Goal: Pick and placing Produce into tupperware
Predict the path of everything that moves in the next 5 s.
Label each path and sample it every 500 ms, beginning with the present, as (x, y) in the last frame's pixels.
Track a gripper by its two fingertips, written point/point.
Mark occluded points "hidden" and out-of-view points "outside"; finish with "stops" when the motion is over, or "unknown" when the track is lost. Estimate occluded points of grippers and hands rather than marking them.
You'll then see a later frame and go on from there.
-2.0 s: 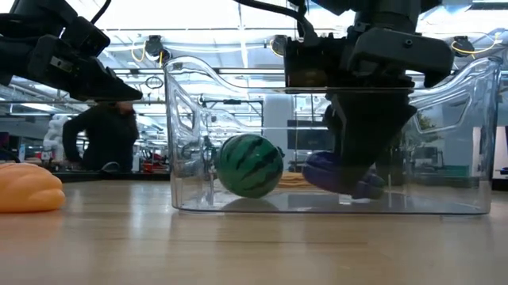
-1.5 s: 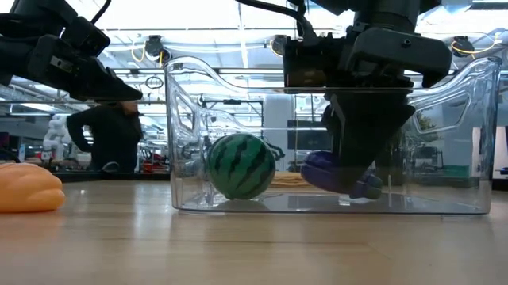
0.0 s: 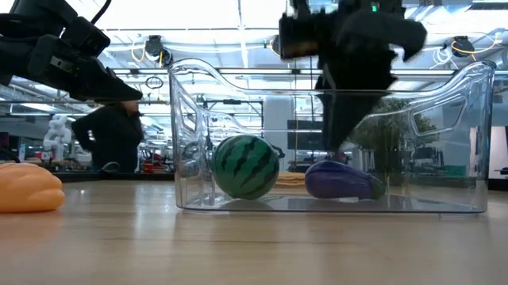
robot's left gripper: (142, 97)/(140, 96) (140, 100)/(139, 100) (141, 100)/(139, 100) (141, 100)/(140, 100) (141, 101)/(140, 100) (142, 102)/(141, 101) (142, 102)/(141, 101) (142, 102)/(141, 101) (144, 97)/(143, 96) (147, 66)/(146, 65) (146, 34)/(145, 33)
robot's right gripper: (328, 146)/(323, 146) (299, 72)/(298, 74) (300, 10)/(300, 10) outside outside outside outside outside outside (405, 28)/(405, 28) (398, 38)/(398, 38)

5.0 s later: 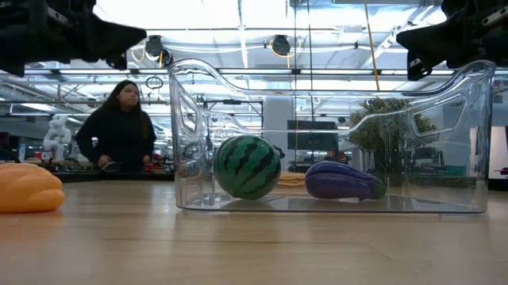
robot's left gripper: (146, 34)/(145, 33) (149, 1)/outside outside outside outside outside (153, 9)/outside (107, 57)/(77, 23) (82, 120)/(47, 96) (58, 116)/(12, 85) (42, 156)/outside
robot's right gripper: (398, 38)/(398, 38) (398, 38)/(398, 38) (398, 40)/(398, 40) (398, 40)/(398, 40) (398, 41)/(398, 41) (398, 42)/(398, 42) (398, 47)/(398, 47) stops

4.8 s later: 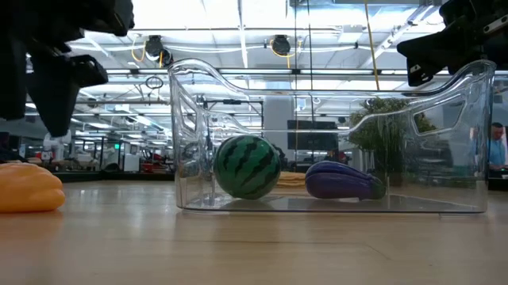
orange toy bread roll: (21, 188) (21, 188) (20, 189) (19, 189) (17, 189) (16, 188) (16, 188) (10, 188) (9, 188) (19, 184) (62, 117)
robot's left gripper: (58, 137)/(12, 120) (35, 171)/outside (45, 170)/outside (38, 197)/outside (31, 208)/outside (46, 172)/outside (56, 174)/outside (48, 196)/outside (38, 218)/outside (43, 201)/outside (84, 149)/(45, 146)

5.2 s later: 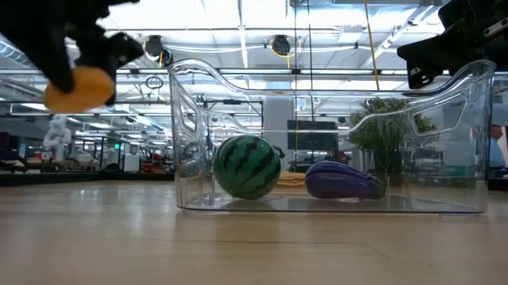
orange toy bread roll: (79, 89) (106, 34) (116, 2) (117, 5) (118, 8) (117, 9) (117, 26) (121, 38) (126, 30) (134, 2) hidden
robot's left gripper: (108, 108)/(72, 98) (132, 47)/(106, 31) outside (148, 19)/outside (139, 4)/outside (137, 6)/outside (138, 22)/(118, 8) (139, 40)/(119, 27) (144, 35)/(126, 19) outside outside

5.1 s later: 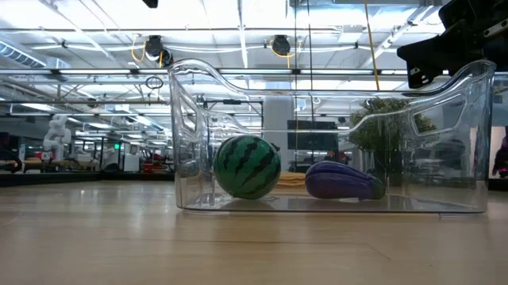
orange toy bread roll: hidden hidden hidden hidden (294, 16) (305, 42) (315, 71) (321, 99) (326, 127) (324, 143) (319, 156)
robot's left gripper: outside outside outside outside (309, 25)/(306, 1) (319, 44)/(316, 19) (328, 79)/(331, 59) (322, 119)/(325, 109) (336, 141)/(339, 139) (334, 146)/(336, 145) (331, 155)/(333, 156)
robot's right gripper: (398, 53)/(398, 53) (398, 54)/(398, 54) (398, 54)/(398, 54) (398, 54)/(398, 54) (398, 54)/(398, 54) (398, 54)/(398, 54) (397, 56)/(397, 56) (396, 60)/(396, 60) stops

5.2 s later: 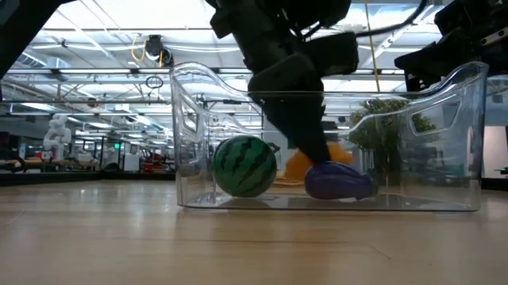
orange toy bread roll: (317, 162) (315, 166) (318, 164) (317, 164) (316, 165) (314, 172) (313, 179) stops
robot's left gripper: (329, 167)/(328, 169) (329, 169)/(327, 172) (332, 168)/(331, 170) (331, 167)/(331, 171) (329, 167)/(329, 172) (326, 169)/(327, 172) (325, 170)/(326, 172) (319, 156)/(318, 160) (320, 135)/(319, 135) (309, 115)/(309, 115) (272, 22)/(272, 22)

